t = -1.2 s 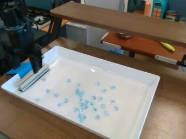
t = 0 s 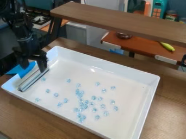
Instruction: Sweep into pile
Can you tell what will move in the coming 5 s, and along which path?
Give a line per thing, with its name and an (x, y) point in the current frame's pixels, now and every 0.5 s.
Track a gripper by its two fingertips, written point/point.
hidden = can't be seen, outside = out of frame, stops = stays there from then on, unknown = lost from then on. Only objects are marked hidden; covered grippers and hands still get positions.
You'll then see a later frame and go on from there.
silver metal bar: (33, 78) (33, 78) (33, 78) (33, 78) (34, 79) (34, 85) (43, 89) (54, 95) (71, 107) (92, 124) (104, 118)
blue glass beads: (84, 101) (84, 101) (84, 101) (84, 101) (84, 101) (84, 101) (84, 102) (84, 104) (89, 111) (100, 123) (112, 126)
white rectangular tray: (86, 91) (86, 91) (86, 91) (86, 91) (86, 91) (86, 91) (86, 91) (86, 92) (84, 94) (82, 95) (82, 95)
black robot gripper: (24, 69)/(42, 72) (22, 71)/(39, 76) (25, 75)/(42, 80) (28, 75)/(40, 79) (28, 75)/(36, 78) (30, 82)/(37, 85) (38, 85)/(46, 89) (50, 91)/(58, 95) (67, 103)/(75, 107) (88, 119)/(97, 123) (99, 112)/(108, 116)

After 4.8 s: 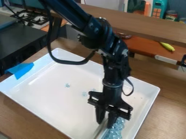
silver metal bar: (105, 129) (97, 101) (65, 72) (48, 70) (58, 77) (68, 85) (82, 94) (97, 104) (113, 111) (99, 85) (62, 70)
blue glass beads: (111, 125) (112, 126) (112, 126) (112, 126) (112, 126) (112, 126) (113, 126) (114, 127) (117, 127) stops
black robot gripper: (99, 124)/(109, 128) (91, 95)/(101, 98) (59, 68)/(68, 71) (44, 66)/(51, 69) (54, 73)/(61, 76) (64, 81)/(71, 84) (78, 90)/(85, 93) (93, 98)/(100, 102) (109, 105)/(117, 110) (92, 81)/(100, 83) (57, 66)/(64, 68)

